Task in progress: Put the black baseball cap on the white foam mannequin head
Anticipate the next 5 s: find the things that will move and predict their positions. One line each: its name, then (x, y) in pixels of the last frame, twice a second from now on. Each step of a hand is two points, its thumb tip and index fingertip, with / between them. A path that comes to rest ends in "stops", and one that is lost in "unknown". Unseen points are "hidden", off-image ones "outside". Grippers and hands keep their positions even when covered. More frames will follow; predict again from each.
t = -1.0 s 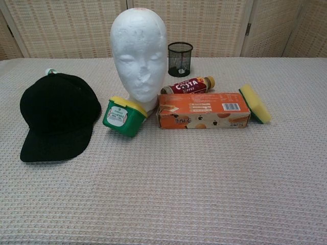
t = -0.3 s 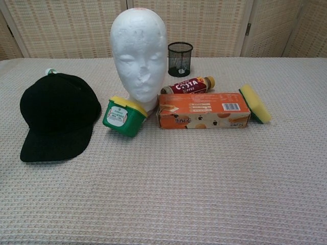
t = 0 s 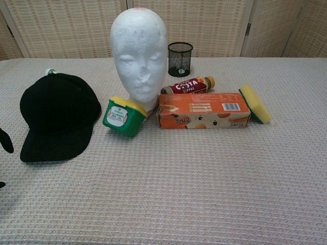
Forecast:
black baseball cap: (59, 116) (59, 116) (59, 116) (59, 116) (59, 116) (55, 100) (42, 76) (30, 52) (37, 5) (96, 0) (138, 19)
five-fingered robot hand: (4, 184)/(11, 151) (32, 178)/(37, 146) (49, 170)/(54, 144) (54, 167)/(57, 147) (50, 159)/(51, 146) (36, 137)/(30, 129) (26, 106)/(10, 103) (14, 85)/(0, 80) (22, 36)/(7, 30) (82, 5)/(69, 0) (115, 54)/(103, 50)

